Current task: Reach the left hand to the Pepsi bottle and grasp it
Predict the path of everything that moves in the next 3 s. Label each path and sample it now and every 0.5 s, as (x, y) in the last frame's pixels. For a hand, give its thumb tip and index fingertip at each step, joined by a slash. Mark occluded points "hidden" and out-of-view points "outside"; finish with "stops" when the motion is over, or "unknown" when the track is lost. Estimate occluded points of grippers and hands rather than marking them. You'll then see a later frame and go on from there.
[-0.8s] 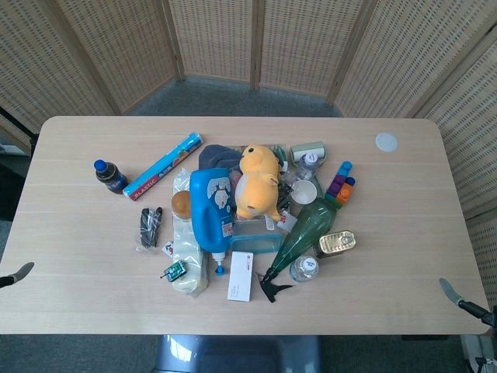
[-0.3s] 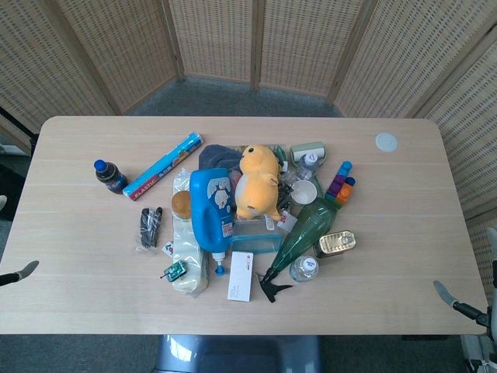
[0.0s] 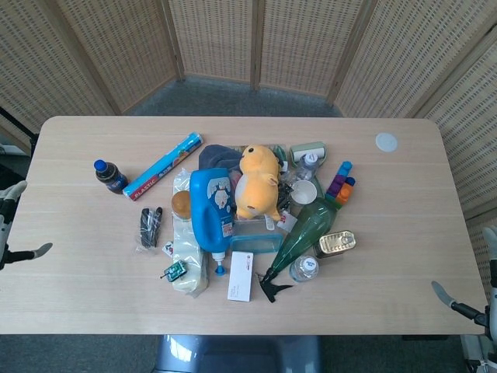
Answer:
left robot hand: (50, 245)/(25, 183) (71, 201)/(48, 146) (95, 193)/(74, 145) (114, 189)/(93, 144) (128, 188)/(106, 144) (131, 190)/(115, 159) (125, 182)/(111, 159)
right robot hand: (433, 283)/(486, 229) (426, 283)/(475, 228) stops

